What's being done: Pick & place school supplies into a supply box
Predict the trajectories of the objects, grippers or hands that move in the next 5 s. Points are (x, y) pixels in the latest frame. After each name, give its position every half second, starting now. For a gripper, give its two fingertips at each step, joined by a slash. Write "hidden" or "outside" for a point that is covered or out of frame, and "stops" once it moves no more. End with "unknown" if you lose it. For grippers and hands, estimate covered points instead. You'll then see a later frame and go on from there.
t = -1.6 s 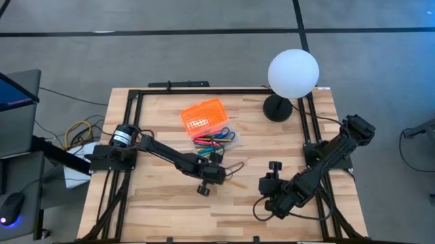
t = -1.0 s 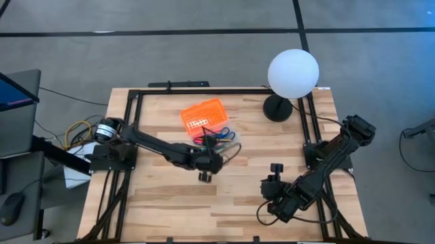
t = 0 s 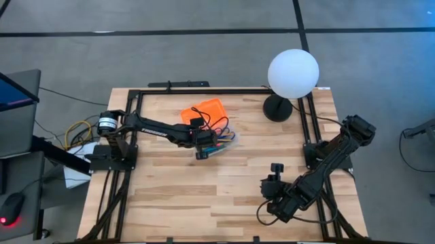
black pen: hidden hidden hidden hidden hidden hidden (282, 201) (282, 201) (281, 200) (277, 192) (269, 185)
robot's left gripper: (206, 137)/(206, 138) (203, 138)/(203, 139) (203, 137)/(203, 140) (205, 137)/(205, 141) (208, 141)/(208, 144) (206, 140)/(206, 144) (201, 146)/(201, 150) stops
robot's right gripper: (261, 186)/(261, 181) (261, 186)/(261, 181) (261, 186)/(261, 181) (261, 186)/(261, 181) (261, 186)/(261, 181) (262, 188)/(263, 183) (275, 205)/(274, 200) (279, 206)/(279, 202) (281, 202)/(280, 197) (276, 195)/(275, 191) (267, 185)/(267, 181)

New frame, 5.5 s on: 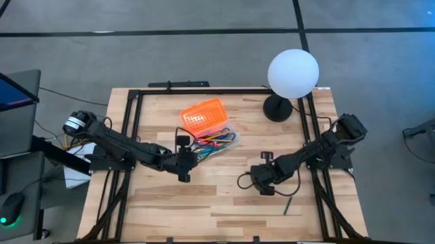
black pen: (262, 174) (253, 164) (235, 150) (227, 140) (222, 140) (220, 141) stops
robot's left gripper: (198, 154)/(198, 158) (194, 157)/(194, 161) (188, 151)/(189, 155) (184, 146)/(185, 150) (183, 146)/(185, 149) (182, 145)/(184, 148) (182, 145)/(184, 148) (183, 139)/(185, 142) (186, 144)/(187, 147) (186, 148)/(187, 151) (186, 148)/(187, 151)
robot's right gripper: (260, 174)/(260, 174) (252, 165)/(252, 165) (231, 151)/(231, 151) (221, 138)/(221, 138) (219, 138)/(219, 138) (222, 138)/(222, 138) (256, 165)/(256, 165) (272, 193)/(272, 193) (282, 204)/(282, 204) (285, 209)/(285, 209) (290, 209)/(291, 208)

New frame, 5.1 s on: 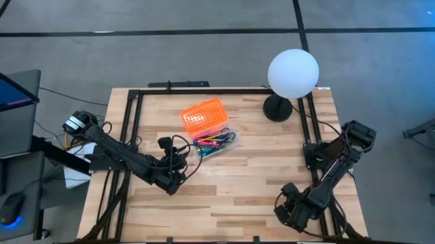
dark green crayon: hidden hidden hidden hidden hidden hidden hidden (240, 164) (228, 144) (224, 136) (216, 138)
robot's left gripper: (186, 148)/(187, 152) (186, 148)/(187, 151) (186, 148)/(187, 151) (186, 149)/(187, 153) (185, 143)/(187, 146) (183, 135)/(185, 138) (182, 134)/(184, 137) (182, 134)/(184, 137) (181, 133)/(183, 136) stops
robot's right gripper: (290, 208)/(291, 207) (286, 206)/(292, 203) (288, 207)/(293, 205) (286, 204)/(288, 203) (275, 193)/(275, 193) (260, 175)/(260, 175) (253, 171)/(253, 171) (240, 165)/(240, 165) (226, 145)/(226, 145) (219, 137)/(219, 137) (214, 136)/(214, 136)

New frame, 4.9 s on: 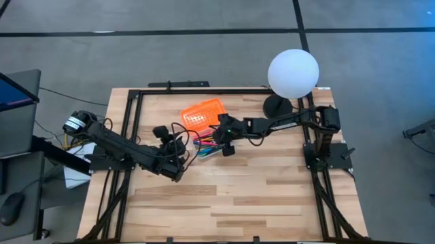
robot's left gripper: (179, 133)/(181, 136) (178, 132)/(180, 136) (178, 134)/(180, 137) (173, 142)/(176, 145) (172, 141)/(174, 144) (177, 144)/(180, 147) (206, 186)/(205, 190) (209, 168)/(209, 173) (205, 117)/(205, 122) (189, 103)/(189, 108) (171, 99)/(172, 103)
robot's right gripper: (214, 136)/(214, 136) (215, 140)/(214, 135) (218, 146)/(216, 140) (249, 132)/(248, 127) (278, 133)/(278, 128) (278, 134)/(278, 129) (276, 136)/(276, 130) (276, 136)/(276, 130) (269, 137)/(269, 131) (264, 129)/(265, 123) (265, 124)/(265, 119)

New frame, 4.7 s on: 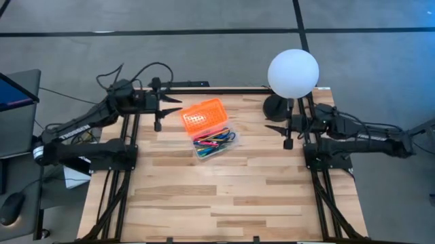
robot's left gripper: (183, 102)/(183, 106) (166, 99)/(167, 103) (168, 112)/(168, 116) (164, 121)/(165, 125) (164, 117)/(165, 121) (180, 105)/(181, 108) (194, 102)/(195, 105) (192, 97)/(194, 100) (186, 100)/(188, 102) (184, 103)/(185, 106) (186, 111)/(188, 113)
robot's right gripper: (264, 125)/(265, 119) (264, 125)/(264, 119) (259, 130)/(258, 125) (263, 131)/(263, 125) (267, 129)/(268, 124) (241, 125)/(241, 120) (231, 137)/(231, 133) (230, 152)/(229, 148) (225, 168)/(224, 164) (225, 164)/(224, 160) (230, 160)/(230, 155)

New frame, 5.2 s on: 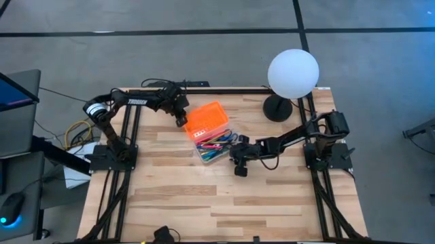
yellow pencil: (217, 142) (220, 145) (222, 147) (224, 150) (227, 154) (229, 157) (230, 159) (231, 160) (230, 161) (228, 162) (226, 163)
black pen: (221, 144) (223, 146) (225, 148) (228, 150) (230, 153) (232, 155) (233, 157) (234, 158) (233, 159) (231, 160) (229, 161)
dark green crayon: (217, 140) (220, 143) (221, 145) (224, 148) (226, 152) (227, 155) (228, 157) (229, 158) (228, 159) (226, 160) (225, 161)
clear supply box with orange lid: (211, 132) (212, 135) (214, 138) (215, 142) (216, 147) (216, 152) (217, 155) (217, 158) (218, 159) (220, 159) (221, 160)
robot's left gripper: (186, 114)/(187, 117) (187, 120)/(188, 123) (187, 126)/(188, 129) (188, 133)/(189, 136) (190, 142)/(190, 145) (193, 148)/(192, 151) (191, 149)/(191, 152) (193, 155)/(192, 158) (197, 156)/(196, 160) (200, 160)/(199, 164) (204, 159)/(203, 163)
robot's right gripper: (231, 160)/(231, 155) (236, 157)/(237, 153) (247, 152)/(248, 148) (247, 152)/(248, 148) (247, 152)/(248, 148) (247, 151)/(248, 147) (247, 151)/(248, 147) (246, 151)/(247, 147) (245, 152)/(246, 147) (242, 151)/(243, 147) (239, 152)/(240, 148)

